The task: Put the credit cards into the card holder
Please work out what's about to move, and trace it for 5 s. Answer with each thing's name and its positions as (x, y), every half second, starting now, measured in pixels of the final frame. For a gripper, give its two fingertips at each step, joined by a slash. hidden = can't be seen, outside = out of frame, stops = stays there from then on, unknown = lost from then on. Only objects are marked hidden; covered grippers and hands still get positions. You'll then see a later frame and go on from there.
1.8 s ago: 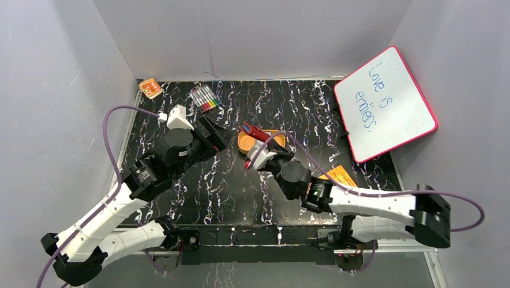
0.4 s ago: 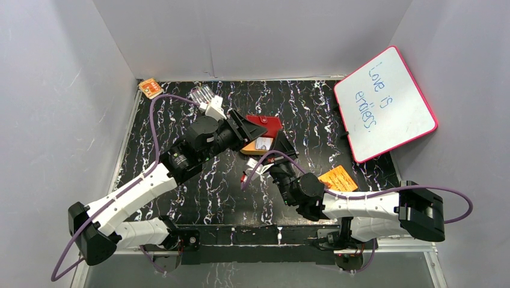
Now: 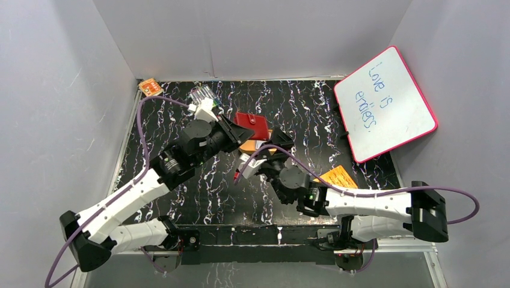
red card holder: (252, 126) (252, 157) (252, 187) (262, 195) (261, 195) (261, 195) (261, 195) (258, 195) stops
robot's left gripper: (250, 131)/(252, 130) (213, 144)/(216, 143) (246, 191)/(248, 192) (261, 195)/(262, 195) (242, 186)/(257, 189) (229, 191)/(245, 188) (222, 190)/(238, 182) (233, 192)/(247, 186) (254, 184)/(255, 184) (252, 186)/(253, 186) (251, 190)/(252, 189)
robot's right gripper: (262, 144)/(273, 127) (262, 163)/(278, 145) (274, 165)/(290, 155) (279, 176)/(295, 170) (279, 181)/(294, 178) (276, 191)/(286, 192) (268, 196)/(275, 196) (262, 197)/(273, 198) (263, 185)/(271, 184) (257, 190)/(265, 189) (254, 191)/(263, 189)

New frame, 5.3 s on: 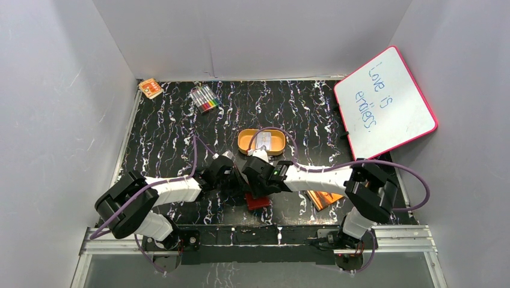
robot's left gripper: (251, 190)/(252, 189) (251, 190)/(252, 189) (251, 190)/(252, 189) (252, 190)/(253, 189) (252, 190)/(254, 188) (244, 192)/(257, 186) (241, 193)/(258, 186) (242, 191)/(256, 186) (244, 187)/(249, 185) (239, 190)/(243, 188) (232, 197)/(237, 194)
robot's right gripper: (255, 194)/(265, 190) (257, 193)/(265, 190) (259, 192)/(264, 190) (266, 192)/(266, 192) (277, 191)/(277, 191) (270, 191)/(270, 191) (263, 187)/(263, 187) (261, 186)/(261, 186) (263, 186)/(263, 186) (270, 190)/(270, 190) (278, 196)/(283, 196)

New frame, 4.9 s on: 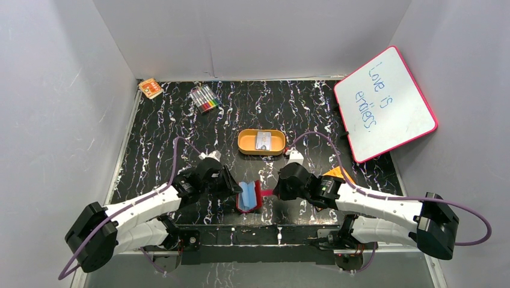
robot's left gripper: (237, 191)/(241, 189) (232, 197)/(237, 194) (234, 194)/(239, 192) (237, 193)/(241, 191) (239, 192)/(240, 191) (239, 191)/(243, 189) (240, 191)/(245, 190) (238, 192)/(242, 190) (229, 193)/(246, 187) (236, 187)/(254, 181) (236, 196)/(243, 194)
robot's right gripper: (275, 191)/(275, 191) (278, 197)/(291, 197) (257, 186)/(267, 183) (259, 194)/(263, 194) (262, 196)/(265, 196) (263, 197)/(267, 196) stops

